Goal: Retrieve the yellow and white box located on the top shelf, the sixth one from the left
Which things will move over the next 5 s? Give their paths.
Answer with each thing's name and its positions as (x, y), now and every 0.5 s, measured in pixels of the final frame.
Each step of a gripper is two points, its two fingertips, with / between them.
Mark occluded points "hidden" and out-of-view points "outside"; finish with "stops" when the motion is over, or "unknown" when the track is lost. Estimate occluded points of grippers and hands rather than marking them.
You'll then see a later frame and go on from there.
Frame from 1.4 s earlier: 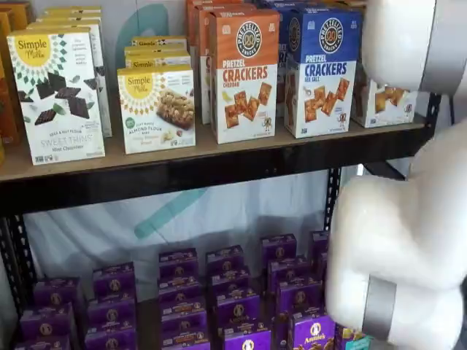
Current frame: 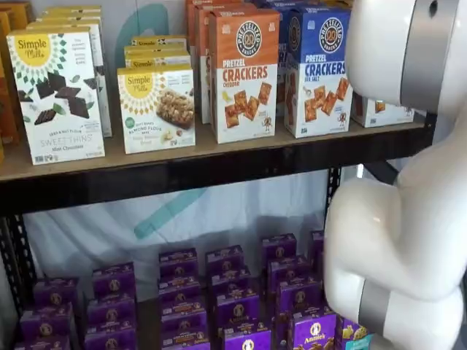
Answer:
robot gripper: (390, 82)/(461, 77) (390, 72)/(458, 68) (384, 60)/(447, 56) (377, 53)/(436, 50) (373, 51)/(432, 48) (370, 50)/(428, 47) stops

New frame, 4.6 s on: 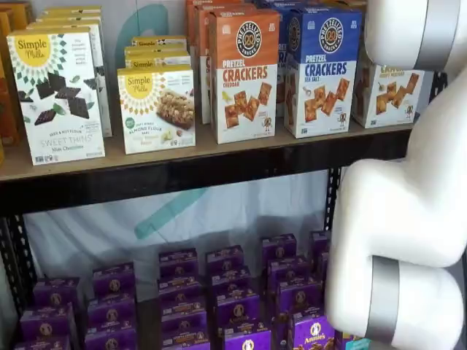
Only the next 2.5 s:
yellow and white pretzel cracker box: (391, 67) (392, 67) (394, 66) (401, 66) (415, 75) (419, 93)
robot gripper: (371, 49)/(424, 46) (371, 49)/(425, 46) (374, 48)/(427, 45) (381, 48)/(436, 45) (393, 56)/(451, 53) (396, 72)/(459, 69)

